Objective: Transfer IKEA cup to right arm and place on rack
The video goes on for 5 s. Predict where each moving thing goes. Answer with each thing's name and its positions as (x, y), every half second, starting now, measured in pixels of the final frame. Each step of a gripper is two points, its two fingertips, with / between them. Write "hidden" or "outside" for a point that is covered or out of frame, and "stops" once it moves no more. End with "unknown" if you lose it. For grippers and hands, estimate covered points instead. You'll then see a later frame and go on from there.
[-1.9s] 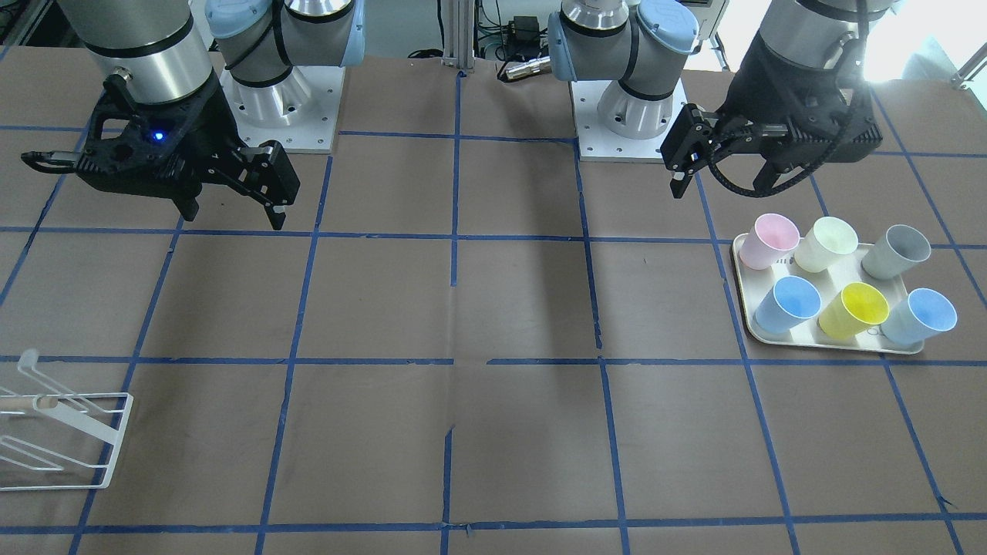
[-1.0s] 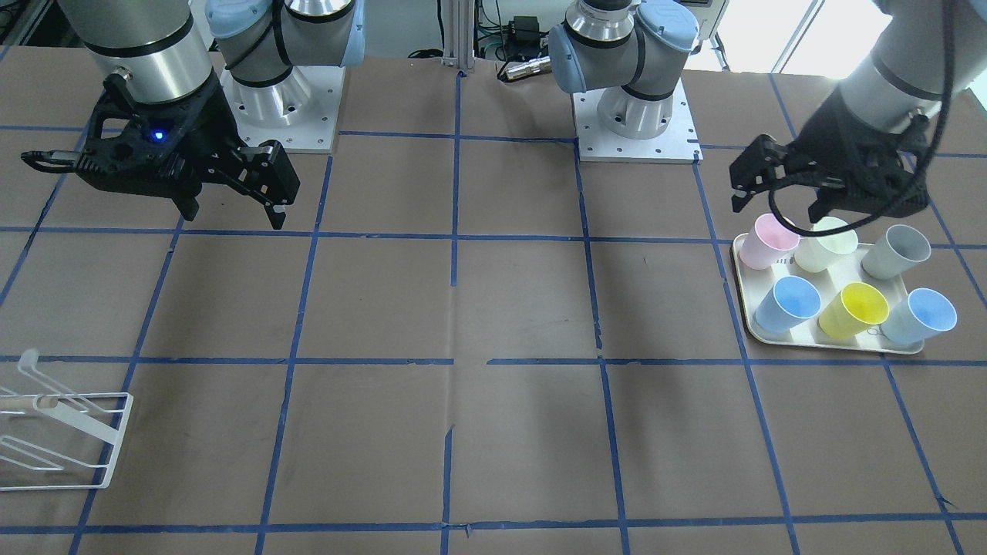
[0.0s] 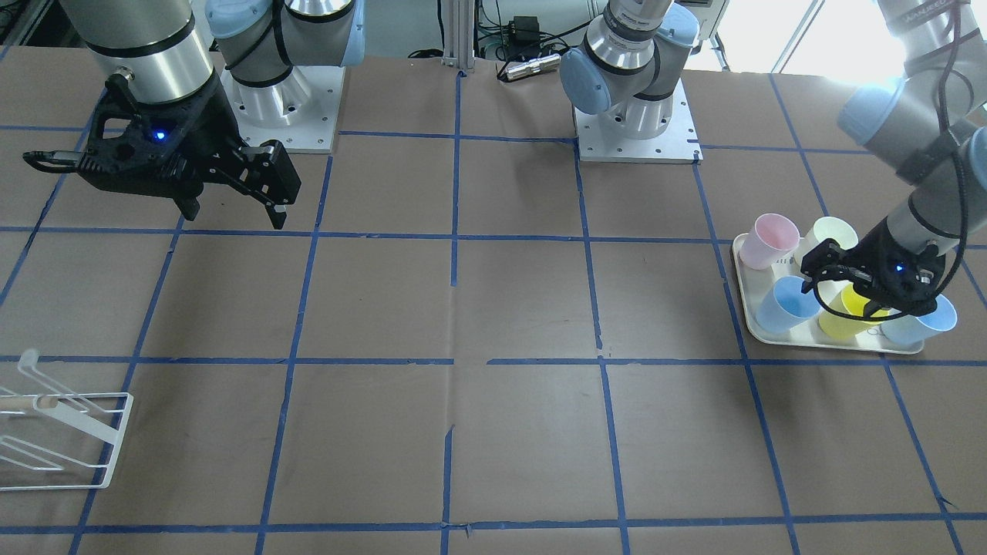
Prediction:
light blue plastic cup: (787, 305) (787, 305) (786, 305) (785, 305) (786, 300) (788, 292) (749, 273) (662, 240) (576, 207) (487, 147) (401, 79)
robot's left gripper: (862, 311)/(805, 290) (849, 318)/(795, 297) (835, 317)/(789, 298) (822, 313)/(792, 300) (811, 306)/(809, 305) (821, 299)/(820, 299) (792, 284)/(790, 284) (690, 259)/(689, 258) (595, 230)/(595, 228) (503, 165)/(503, 164) (415, 102)/(415, 101)
robot's right gripper: (278, 222)/(199, 215) (277, 222)/(199, 215) (277, 222)/(199, 215) (278, 222)/(200, 215) (277, 222)/(199, 215) (277, 222)/(199, 215) (277, 223)/(200, 216) (274, 223)/(200, 219) (227, 220)/(166, 218) (216, 193)/(186, 197) (227, 160)/(237, 173)

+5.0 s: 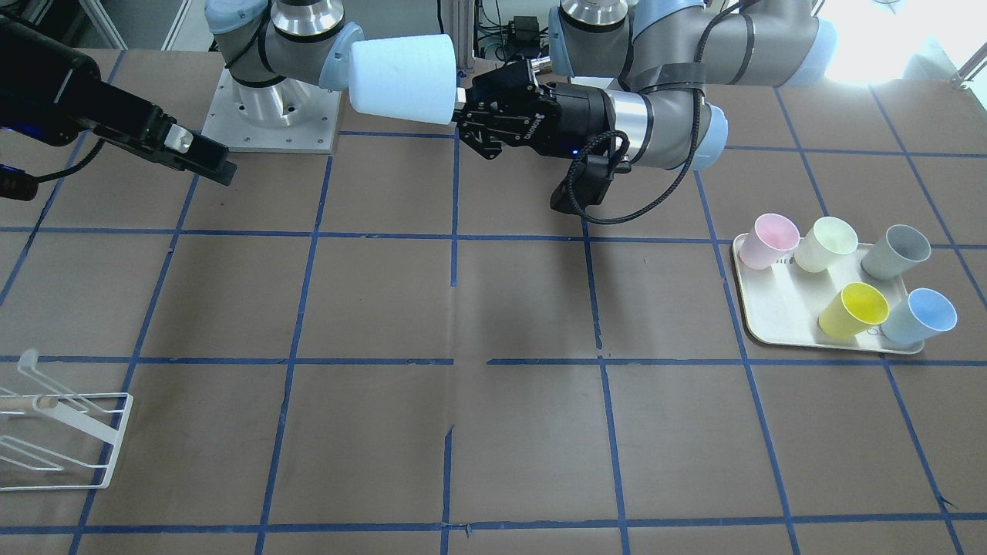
light blue plastic cup: (402, 79) (381, 82) (365, 86) (362, 85) (359, 84) (356, 83) (352, 85) (347, 87) (306, 118) (233, 174) (160, 231)
robot's left gripper: (418, 105)/(418, 103) (390, 100)/(391, 99) (380, 110)/(380, 108) (373, 108)/(374, 107) (373, 108)/(373, 106) (373, 106)/(373, 105) (372, 105)/(372, 103) (376, 114)/(383, 88) (449, 180)/(465, 134) (499, 227)/(492, 194) (557, 267)/(526, 251)
robot's right gripper: (227, 161)/(234, 174) (254, 121)/(276, 128) (291, 97)/(302, 105) (313, 95)/(316, 103) (340, 89)/(336, 98) (350, 89)/(341, 97) (353, 88)/(347, 94) (348, 92)/(343, 99) (316, 102)/(314, 109) (273, 152)/(254, 153) (186, 235)/(150, 224)

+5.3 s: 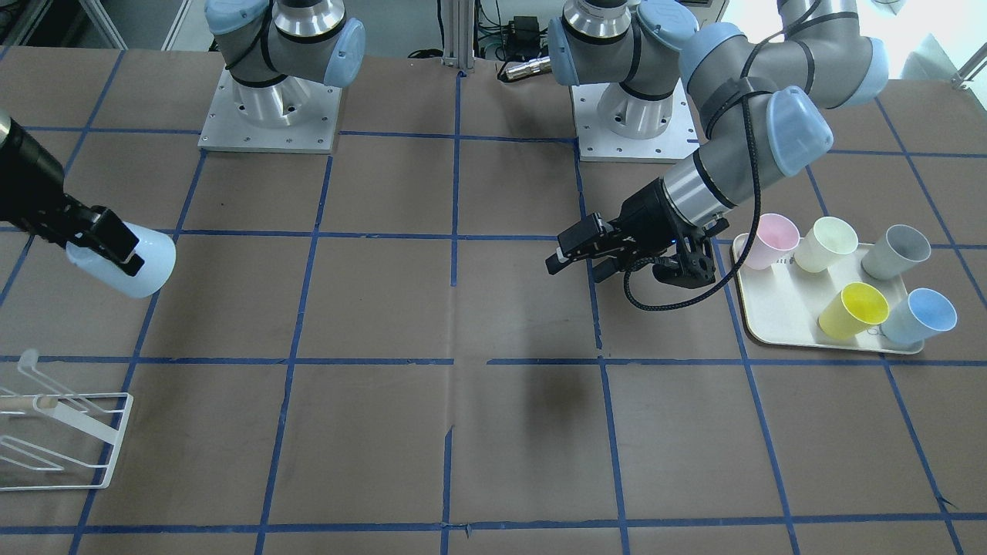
light blue plastic cup: (123, 259) (71, 294) (22, 328) (29, 344) (36, 360) (47, 364) (56, 366) stops
robot's left gripper: (591, 278)/(549, 270) (661, 269)/(598, 270) (705, 226)/(635, 230) (720, 213)/(647, 216) (729, 209)/(655, 212) (740, 206)/(666, 210) stops
robot's right gripper: (139, 266)/(95, 254) (71, 307)/(14, 295) (26, 327)/outside (26, 351)/outside (44, 367)/outside (49, 368)/outside (71, 292)/outside (223, 207)/(135, 208) (283, 180)/(198, 181) (294, 180)/(211, 182) (296, 183)/(213, 186)

